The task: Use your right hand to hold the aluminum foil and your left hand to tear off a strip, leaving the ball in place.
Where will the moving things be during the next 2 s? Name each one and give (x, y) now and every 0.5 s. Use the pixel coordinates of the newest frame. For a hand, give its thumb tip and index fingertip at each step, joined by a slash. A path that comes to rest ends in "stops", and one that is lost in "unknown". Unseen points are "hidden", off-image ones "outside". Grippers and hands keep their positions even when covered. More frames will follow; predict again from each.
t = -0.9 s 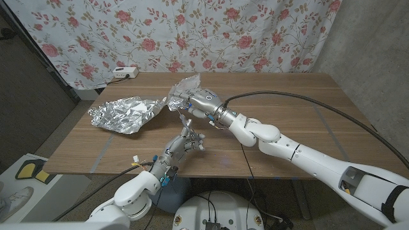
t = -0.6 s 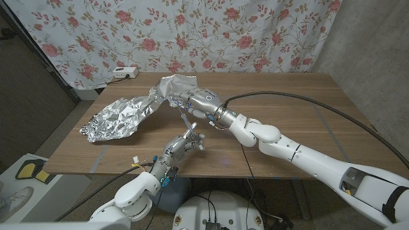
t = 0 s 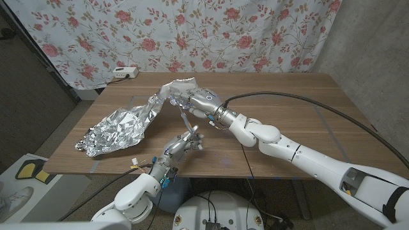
gray-handled scissors: (188, 124) (180, 119) (176, 116) (173, 115) (170, 114)
left robot hand: (196, 127)/(202, 136) (191, 123)/(197, 132) (187, 120)/(193, 129) (183, 119)/(190, 127) (181, 116)/(188, 124)

